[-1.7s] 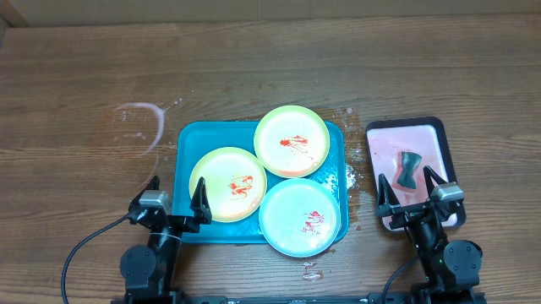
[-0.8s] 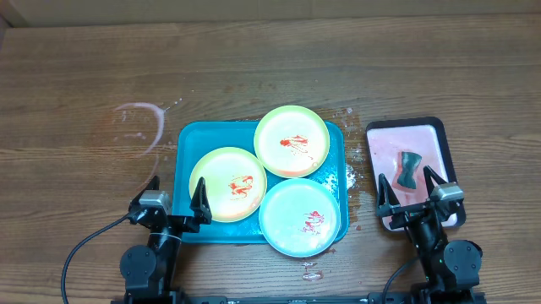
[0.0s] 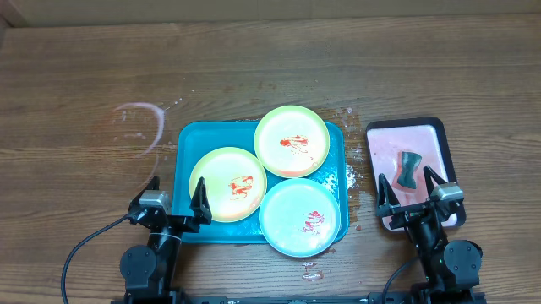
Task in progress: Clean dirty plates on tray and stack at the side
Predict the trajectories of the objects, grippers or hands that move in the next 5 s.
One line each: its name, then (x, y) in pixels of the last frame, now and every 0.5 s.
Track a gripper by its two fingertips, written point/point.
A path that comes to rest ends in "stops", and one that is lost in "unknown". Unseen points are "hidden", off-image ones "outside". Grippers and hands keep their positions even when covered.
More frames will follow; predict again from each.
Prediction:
robot's left gripper: (159, 178)/(201, 179) (159, 178)/(201, 179) (159, 178)/(201, 179) (159, 178)/(201, 179) (159, 178)/(201, 179) (159, 178)/(201, 179) (159, 178)/(201, 179) (159, 178)/(201, 179) (159, 178)/(201, 179) (159, 178)/(201, 179) (148, 180)/(190, 171)
robot's right gripper: (382, 174)/(425, 167) (382, 174)/(425, 167) (382, 174)/(425, 167) (382, 174)/(425, 167) (382, 174)/(425, 167) (383, 174)/(426, 166) (375, 180)/(413, 172) (379, 160)/(421, 160) (365, 172)/(406, 184) (362, 170)/(403, 182) (361, 170)/(401, 182)

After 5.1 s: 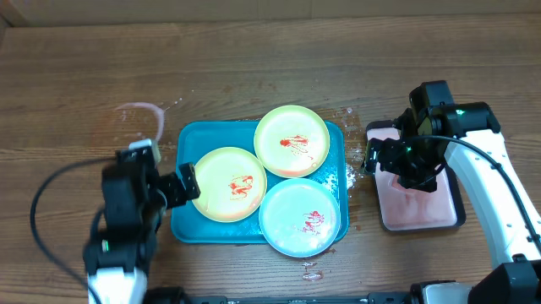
yellow plate: (227, 184) (227, 184) (230, 183) (235, 182) (235, 181) (231, 180) (232, 168) stops
yellow-green plate: (292, 142) (292, 142) (294, 141) (298, 140) (301, 139) (300, 139) (307, 135) stops
robot's left gripper: (149, 177)/(191, 166) (179, 178)/(216, 172) (187, 188)/(218, 182) (198, 183)/(203, 182) (185, 183)/(201, 179) (182, 180)/(210, 174) (198, 173)/(198, 173) stops
robot's right gripper: (361, 171)/(401, 183) (362, 175)/(403, 187) (362, 175)/(403, 187) (362, 174)/(402, 186) (361, 174)/(401, 186) (359, 174)/(399, 187) (359, 174)/(399, 187) (360, 164)/(399, 178) (384, 159)/(423, 182) (398, 164)/(417, 177) (404, 168)/(420, 180)

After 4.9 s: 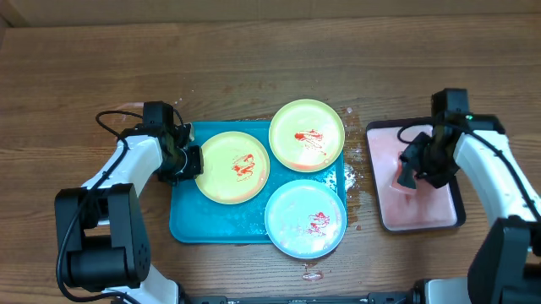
pink and green sponge: (407, 173) (406, 173) (408, 166) (411, 161) (411, 165) (410, 168) (408, 171) (408, 171) hidden hidden hidden
robot's right gripper: (408, 162)/(426, 177) (404, 180)/(408, 182) (407, 178)/(407, 179) (414, 166)/(415, 167) (406, 167)/(419, 175) (404, 165)/(415, 171) (406, 171)/(413, 176) (409, 177)/(409, 177) (421, 148)/(421, 148) (439, 156)/(439, 156) (439, 159)/(439, 159)

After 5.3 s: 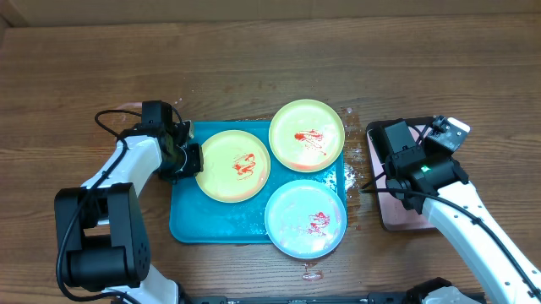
pink and green sponge: hidden hidden (309, 160) (258, 172) (245, 175) (250, 170) (228, 179) (242, 166) (258, 167) (240, 176) (234, 175)
robot's right gripper: (439, 159)/(439, 159) (409, 166)/(409, 166) (312, 158)/(312, 158) (254, 168)/(254, 168) (248, 172)/(248, 172) (255, 168)/(255, 168) (233, 181)/(234, 181) (245, 165)/(245, 165) (262, 170)/(262, 170) (240, 185)/(240, 185) (233, 162)/(233, 162)

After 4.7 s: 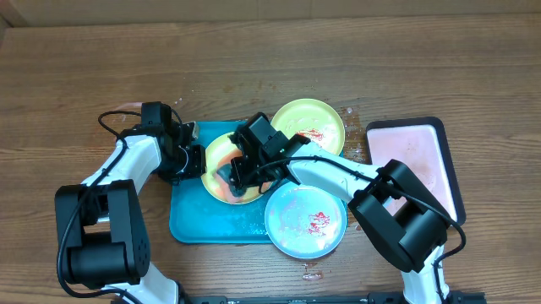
pink and green sponge: (229, 181) (237, 172) (245, 163) (252, 156) hidden hidden (253, 149) (243, 166) (236, 175) (241, 152) (253, 156)
robot's right gripper: (231, 180)/(231, 180) (252, 156)/(252, 156) (266, 150)/(266, 150) (252, 152)/(252, 152) (229, 175)/(229, 175) (231, 160)/(231, 160) (258, 147)/(258, 147) (262, 163)/(262, 163) (230, 180)/(230, 180) (244, 151)/(244, 151) (262, 155)/(262, 155)

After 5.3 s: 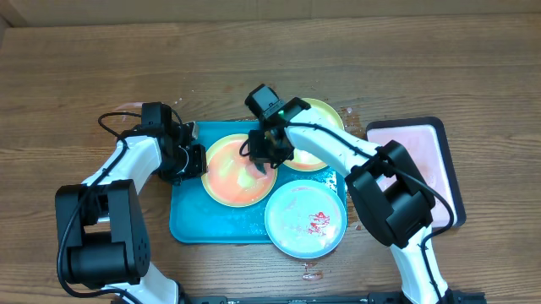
yellow plate: (239, 171) (238, 171) (240, 169) (237, 162) (231, 148) (229, 144) (229, 149) (225, 153) (223, 154) (218, 149) (210, 142)
pink and green sponge: (260, 158) (244, 176) (260, 165) hidden (360, 110) stops
robot's left gripper: (206, 170)/(206, 170) (206, 170)/(206, 170) (206, 169)/(206, 169) (201, 160)/(201, 159) (189, 145)/(189, 145) (186, 147)/(188, 147) (186, 149)/(186, 149) (182, 152)/(183, 152) (181, 152)/(181, 152) (181, 152)/(182, 152) (162, 132)/(162, 132)
robot's right gripper: (261, 160)/(261, 160) (247, 177)/(247, 177) (255, 135)/(256, 135) (313, 110)/(313, 110) (362, 96)/(362, 96) (366, 99)/(366, 99) stops

